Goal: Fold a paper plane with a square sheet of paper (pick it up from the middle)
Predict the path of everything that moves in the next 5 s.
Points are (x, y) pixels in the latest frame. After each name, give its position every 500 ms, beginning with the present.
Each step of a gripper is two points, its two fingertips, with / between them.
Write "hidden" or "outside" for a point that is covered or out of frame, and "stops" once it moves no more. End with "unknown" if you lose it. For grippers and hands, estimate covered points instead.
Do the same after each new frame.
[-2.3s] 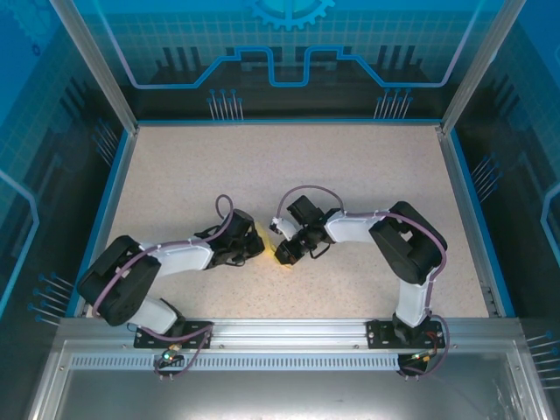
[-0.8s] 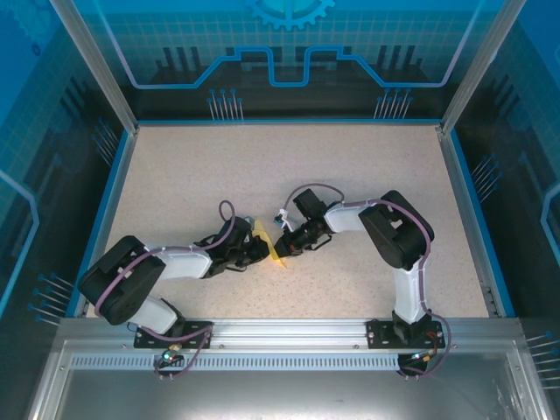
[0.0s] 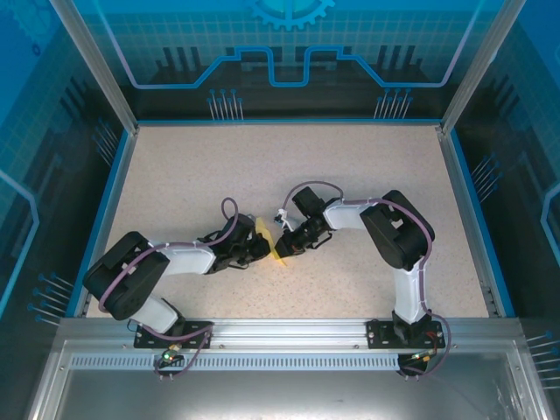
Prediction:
robot's left gripper: (266, 249)/(267, 249) (267, 249)/(267, 249) (267, 249)/(267, 249) (267, 249)/(267, 249) (267, 249)/(267, 249) (267, 249)/(267, 249) (267, 249)/(267, 249) (265, 241)/(267, 240) (260, 241)/(262, 241) (258, 241)/(259, 241) (246, 233)/(247, 233)

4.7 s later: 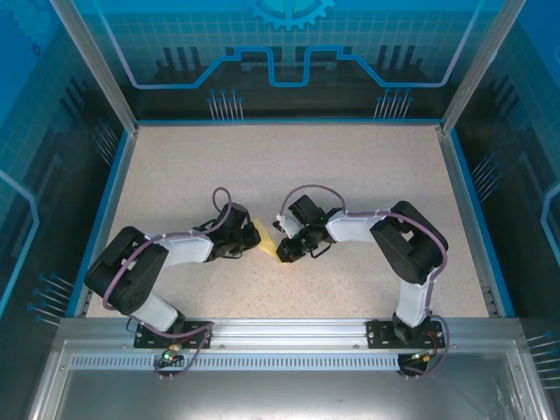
robot's left gripper: (254, 238)/(255, 238) (241, 230)/(242, 230) (225, 222)/(226, 221) (243, 216)/(245, 215) (251, 235)/(252, 235) stops
robot's right gripper: (280, 259)/(280, 259) (280, 258)/(280, 258) (280, 257)/(280, 257) (280, 257)/(280, 257) (280, 258)/(280, 258) (267, 251)/(267, 251) (257, 247)/(257, 247) (256, 243)/(256, 243) (259, 242)/(259, 242) (281, 251)/(281, 251) (295, 258)/(295, 258)

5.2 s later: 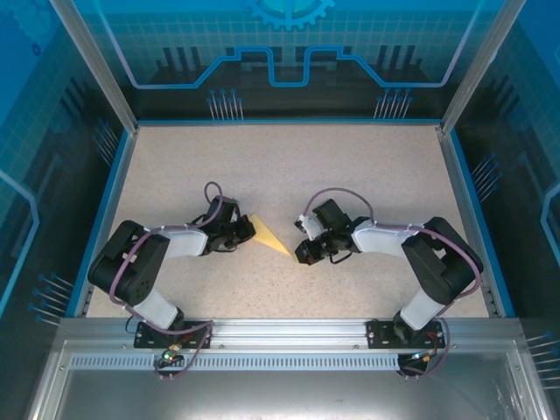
robot's left gripper: (251, 232)/(252, 232) (252, 232)/(252, 232) (263, 233)/(263, 232) (267, 241)/(268, 241) (248, 234)/(249, 233) (231, 229)/(232, 229) (252, 229)/(253, 229) (251, 230)/(251, 230) (231, 224)/(232, 224) (210, 216)/(220, 209) (230, 225)/(259, 216)
robot's right gripper: (297, 258)/(297, 258) (280, 248)/(280, 248) (281, 250)/(281, 250) (282, 250)/(282, 250) (281, 250)/(281, 250) (281, 250)/(281, 250) (281, 250)/(281, 250) (281, 250)/(281, 250) (281, 249)/(281, 249) (278, 233)/(287, 228) (313, 219)/(340, 215)

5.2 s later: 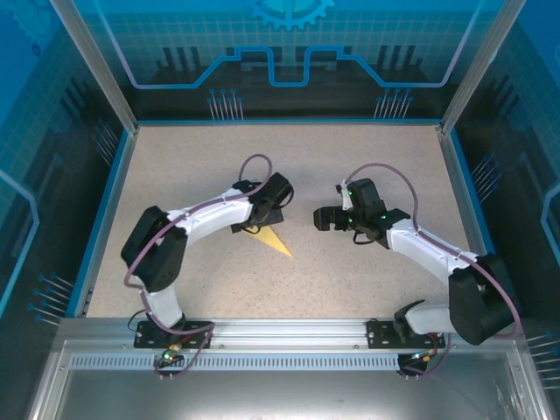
yellow paper plane: (262, 232) (262, 232) (261, 234) (263, 236) (264, 236) (265, 234) (279, 237) (290, 241) stops
robot's left gripper: (240, 223)/(269, 216) (244, 230)/(269, 227) (245, 232)/(263, 229) (243, 235)/(259, 230) (250, 234)/(254, 232) (255, 217)/(255, 217) (283, 226)/(283, 226) (279, 236)/(279, 236) stops
robot's right gripper: (318, 217)/(346, 215) (322, 216)/(349, 214) (322, 216)/(350, 215) (321, 220)/(348, 218) (321, 220)/(348, 219) (321, 218)/(347, 218) (307, 226)/(320, 225) (290, 241)/(297, 240) (285, 247)/(294, 245) (284, 253)/(296, 251) (282, 256)/(296, 253)

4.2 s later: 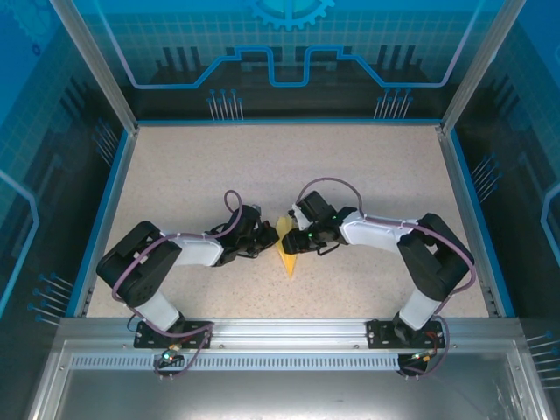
yellow paper plane: (288, 241) (288, 241) (287, 241) (287, 241) (296, 236) (305, 231) (305, 231) (305, 230) (298, 217) (291, 205) (288, 199)
robot's left gripper: (276, 237)/(276, 237) (277, 237)/(277, 237) (277, 236)/(277, 236) (276, 237)/(276, 237) (260, 232)/(274, 224) (225, 237)/(253, 225) (221, 239)/(249, 227) (219, 240)/(247, 229) (213, 244)/(243, 232) stops
robot's right gripper: (286, 249)/(296, 247) (282, 256)/(295, 253) (284, 255)/(295, 252) (288, 253)/(295, 252) (298, 246)/(298, 246) (309, 238)/(311, 238) (308, 242)/(313, 240) (308, 240)/(311, 240) (291, 212)/(292, 212) (288, 210)/(295, 209) (288, 209)/(297, 208)

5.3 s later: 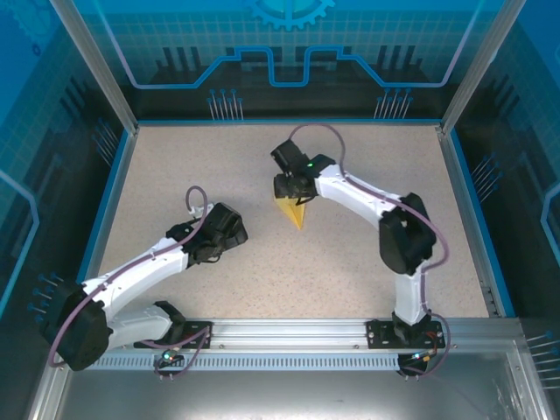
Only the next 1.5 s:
robot's left gripper: (206, 243)/(236, 231) (172, 215)/(204, 202) (154, 218)/(186, 207) (173, 201)/(203, 199)
robot's right gripper: (282, 190)/(299, 189) (344, 169)/(378, 170) (386, 199)/(419, 204) (370, 198)/(401, 197)

